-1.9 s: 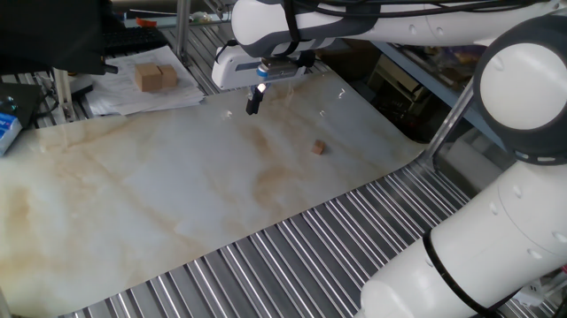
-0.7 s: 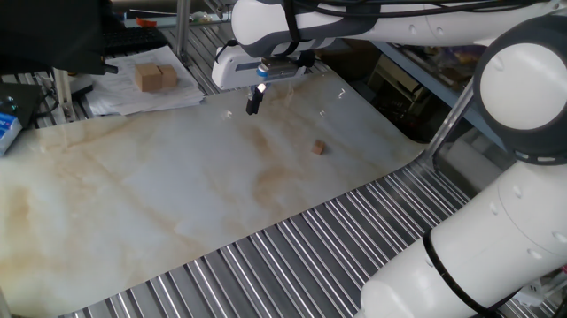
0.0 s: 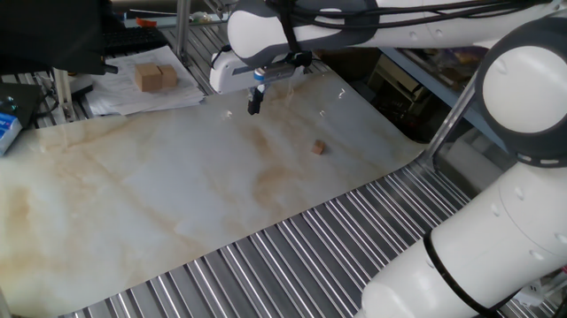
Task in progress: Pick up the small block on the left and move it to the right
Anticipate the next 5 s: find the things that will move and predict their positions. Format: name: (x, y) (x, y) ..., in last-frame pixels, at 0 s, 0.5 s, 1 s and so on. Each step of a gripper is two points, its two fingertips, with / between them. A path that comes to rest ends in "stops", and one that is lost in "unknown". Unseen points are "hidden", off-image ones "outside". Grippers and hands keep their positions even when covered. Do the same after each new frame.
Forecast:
gripper: (253, 111)/(253, 111) (253, 112)/(253, 112) (251, 112)/(251, 112) (252, 112)/(252, 112) (253, 112)/(253, 112) (257, 111)/(257, 111) (263, 109)/(263, 109) (272, 107)/(272, 107) (277, 106)/(277, 106) stops

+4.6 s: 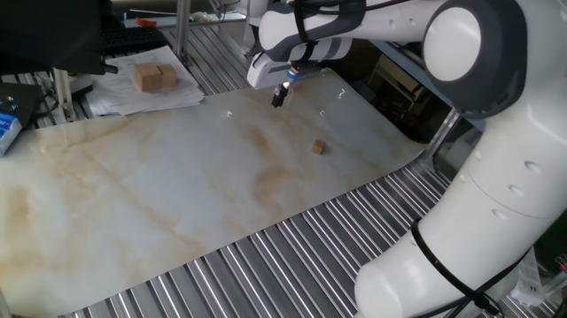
gripper: (276, 105)/(276, 105) (276, 102)/(276, 102) (279, 90)/(279, 90) (279, 89)/(279, 89) (279, 91)/(279, 91) (279, 91)/(279, 91) (279, 92)/(279, 92) (279, 92)/(279, 92) (279, 92)/(279, 92) (280, 93)/(280, 93) (288, 92)/(288, 92)

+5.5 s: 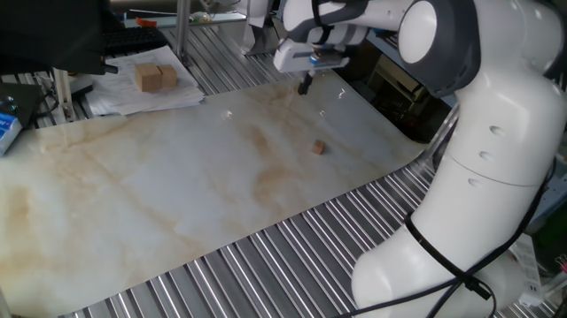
gripper: (302, 93)/(302, 93) (314, 102)/(314, 102) (321, 105)/(321, 105) (330, 105)/(330, 105) (336, 107)/(336, 107) stops

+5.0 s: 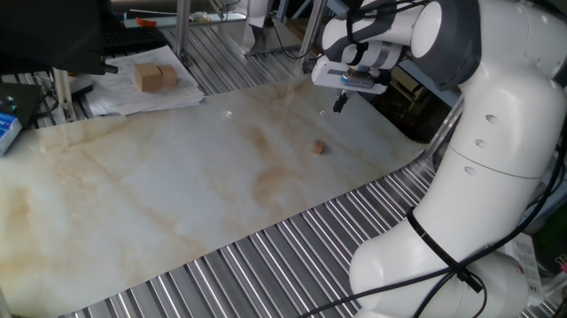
gripper: (336, 111)/(336, 111) (336, 111)/(336, 111) (336, 111)/(336, 111) (336, 111)/(336, 111) (336, 111)/(336, 111) (336, 111)/(336, 111) (349, 113)/(323, 110) (349, 115)/(322, 109) (348, 118)/(321, 108) (345, 122)/(319, 111) (343, 126)/(317, 115)

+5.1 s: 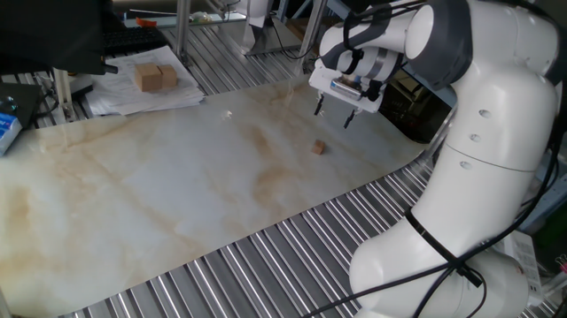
gripper: (342, 127)/(317, 116) (342, 129)/(316, 119) (340, 133)/(314, 123) (341, 137)/(316, 126) (341, 139)/(315, 129) (341, 143)/(315, 132) (340, 144)/(315, 133) (336, 145)/(311, 134) (333, 147)/(308, 136) stops

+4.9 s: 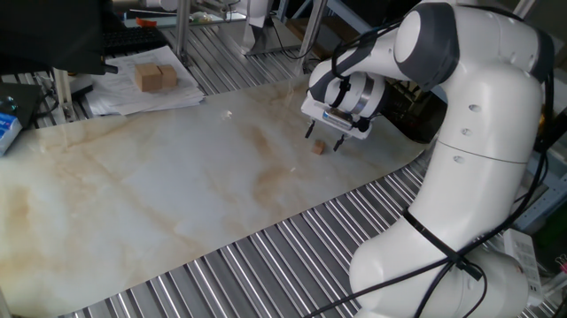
small wooden block: (319, 148) (319, 148) (319, 148) (319, 148) (319, 148) (319, 148) (319, 148) (319, 148) (319, 148) (321, 138) (325, 128)
gripper: (332, 149)/(308, 138) (330, 150)/(305, 139) (329, 152)/(305, 141) (329, 153)/(305, 142) (329, 153)/(305, 142) (329, 153)/(305, 142) (329, 153)/(305, 142) (329, 153)/(305, 142) (321, 148)/(314, 145) (323, 141)/(316, 139) (326, 131)/(319, 129)

